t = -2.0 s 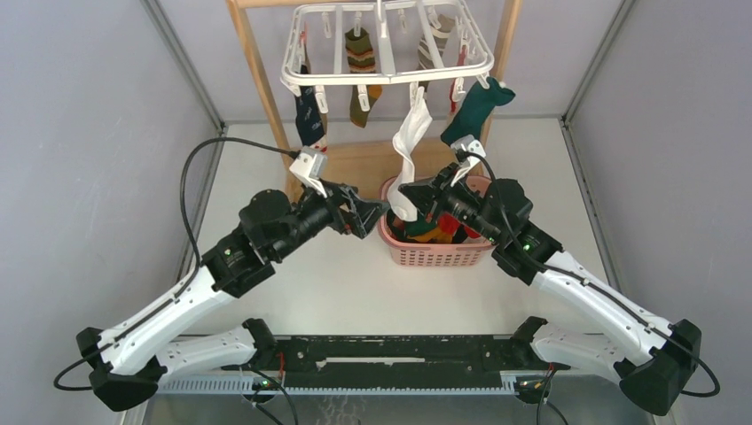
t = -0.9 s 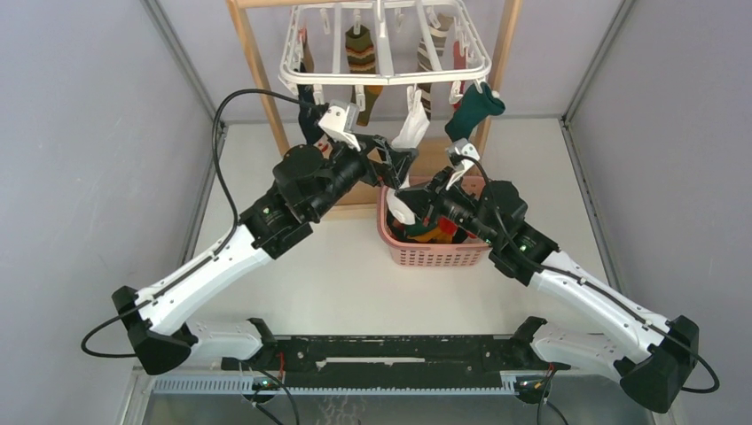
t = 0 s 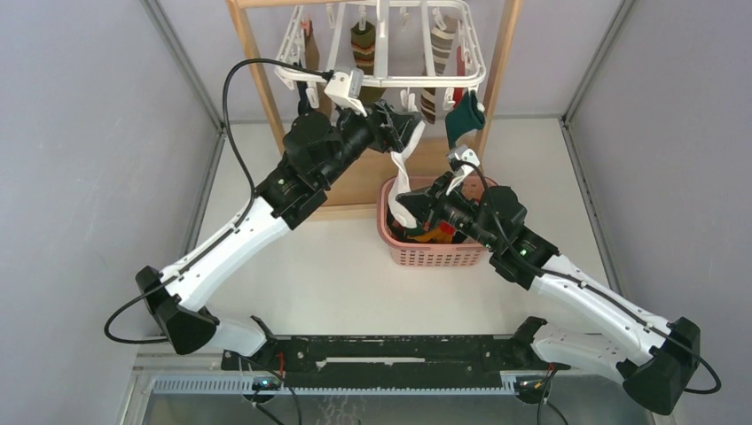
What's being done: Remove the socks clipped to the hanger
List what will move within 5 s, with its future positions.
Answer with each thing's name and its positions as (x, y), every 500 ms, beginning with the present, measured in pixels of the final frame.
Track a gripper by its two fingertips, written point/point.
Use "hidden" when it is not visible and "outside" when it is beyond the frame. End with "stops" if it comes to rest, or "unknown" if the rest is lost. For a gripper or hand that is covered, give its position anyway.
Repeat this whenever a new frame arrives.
white sock: (404, 166) (407, 168) (407, 170) (408, 171) (408, 184) (407, 217) (417, 208) (430, 211) (433, 216) (437, 222) (443, 226)
robot's left gripper: (394, 107)/(419, 113) (399, 104)/(422, 109) (402, 98)/(421, 101) (404, 96)/(422, 98) (405, 93)/(418, 94) (410, 90)/(412, 90) (409, 90)/(411, 90) (392, 90)/(415, 92) (379, 111)/(408, 115) (360, 139)/(391, 146) (339, 169)/(369, 177)
robot's right gripper: (398, 196)/(398, 196) (401, 197)/(401, 197) (405, 200)/(405, 200) (406, 200)/(406, 200) (406, 202)/(406, 202) (406, 203)/(406, 203) (417, 199)/(417, 199) (432, 194)/(432, 194) (433, 199)/(433, 199) (428, 208)/(430, 207) (423, 216)/(436, 212)

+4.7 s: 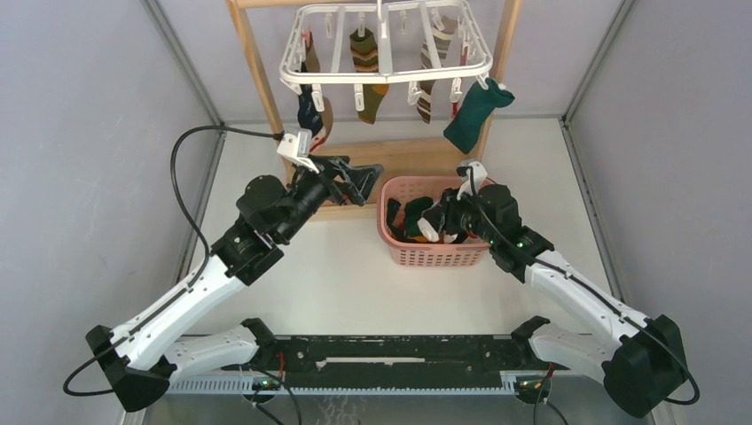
white sock: (439, 225) (449, 227) (461, 227) (468, 228) stops
robot's left gripper: (350, 157)/(380, 164) (333, 183)/(362, 191) (334, 194)/(363, 201) (335, 194)/(364, 201) (336, 195)/(364, 202) (335, 201)/(363, 208) (334, 207)/(362, 214) stops
robot's right gripper: (425, 212)/(433, 209) (422, 217)/(441, 212) (446, 214)/(473, 210) (459, 213)/(488, 211) (466, 215)/(495, 215) (462, 195)/(492, 195) (456, 178)/(488, 178) (453, 165)/(483, 162) (451, 157)/(477, 154) (445, 153)/(466, 149) (445, 150)/(462, 146)

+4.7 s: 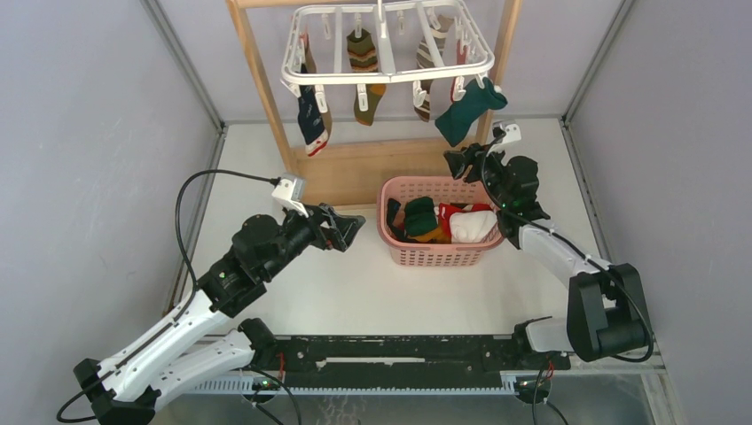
teal sock: (470, 109) (472, 110) (471, 110) (470, 110) (476, 109) (470, 123) (458, 138) (444, 148) (433, 155) stops
red and white sock: (455, 83) (456, 83) (456, 83) (455, 83) (459, 82) (456, 84) (457, 92) (459, 99) stops
robot's left gripper: (334, 209)/(362, 217) (333, 210)/(362, 218) (335, 211)/(363, 219) (335, 211)/(363, 219) (336, 211)/(364, 220) (335, 212)/(362, 222) (348, 217)/(374, 228) (370, 211)/(394, 225) (378, 201)/(397, 215) (386, 194)/(401, 204) (388, 200)/(402, 208)
robot's right gripper: (447, 151)/(463, 148) (445, 151)/(463, 147) (449, 148)/(467, 145) (455, 142)/(458, 141) (455, 144)/(455, 144) (448, 167)/(448, 167) (429, 185)/(429, 185) (412, 195)/(412, 195) (406, 200)/(406, 200) stops

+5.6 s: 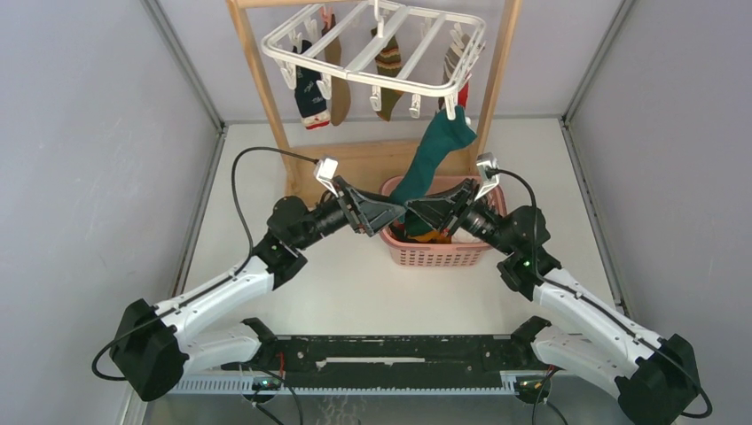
teal sock: (434, 155) (431, 154) (430, 154) (429, 154) (428, 156) (428, 155) (425, 153) (421, 151) (417, 146) stops
robot's left gripper: (390, 198)/(403, 206) (390, 201)/(405, 209) (395, 197)/(407, 204) (399, 196)/(402, 198) (400, 197)/(401, 198) (393, 196)/(394, 196) (392, 196)/(393, 197) (388, 187)/(388, 187) (381, 184)/(382, 184) (378, 172)/(379, 172) (375, 171)/(376, 172)
robot's right gripper: (406, 200)/(406, 200) (404, 199)/(404, 199) (404, 200)/(404, 200) (404, 201)/(404, 201) (404, 202)/(404, 202) (412, 203)/(413, 201) (425, 200)/(433, 194) (450, 180)/(475, 167) (465, 148)/(492, 134) (461, 129)/(483, 110) (458, 109)/(477, 89)

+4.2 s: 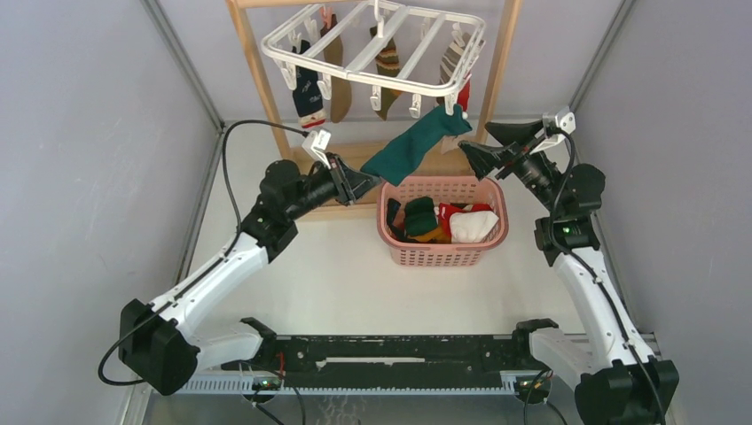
teal sock: (415, 144) (414, 144) (412, 144) (411, 143) (412, 142) (413, 141) (414, 140) (413, 142) (395, 184) (395, 205) (404, 211)
robot's left gripper: (378, 178)/(379, 178) (376, 172)/(377, 172) (375, 172)/(376, 172) (374, 172)/(375, 172) (374, 173)/(375, 173) (374, 172)/(375, 172) (373, 172)/(374, 172) (373, 172)/(374, 172) (362, 168)/(363, 168) stops
robot's right gripper: (463, 139)/(488, 123) (461, 120)/(481, 100) (456, 105)/(474, 85) (448, 99)/(464, 80) (441, 94)/(456, 75) (440, 87)/(450, 74) (443, 83)/(447, 78) (443, 84)/(446, 79) (442, 84)/(446, 80) (442, 87)/(446, 83) (442, 107)/(454, 97)

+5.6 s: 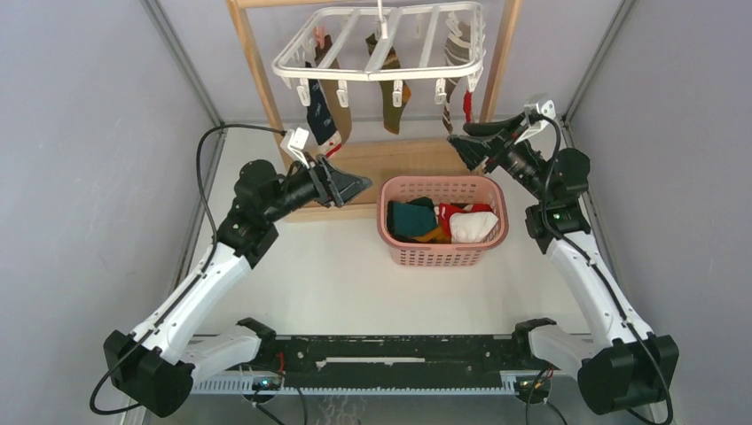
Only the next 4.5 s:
red and white sock: (468, 93) (462, 89) (457, 84) (454, 82) (457, 80) (457, 81) (454, 82) (458, 78) stops
robot's left gripper: (357, 178)/(370, 181) (356, 190)/(377, 195) (350, 198)/(374, 201) (346, 211)/(372, 212) stops
robot's right gripper: (449, 135)/(464, 124) (459, 167)/(475, 160) (465, 194)/(481, 189) (465, 214)/(480, 211) (465, 208)/(481, 207) (468, 155)/(488, 157) (462, 107)/(482, 110) (440, 96)/(462, 98) (443, 86)/(468, 91) (453, 86)/(461, 88)

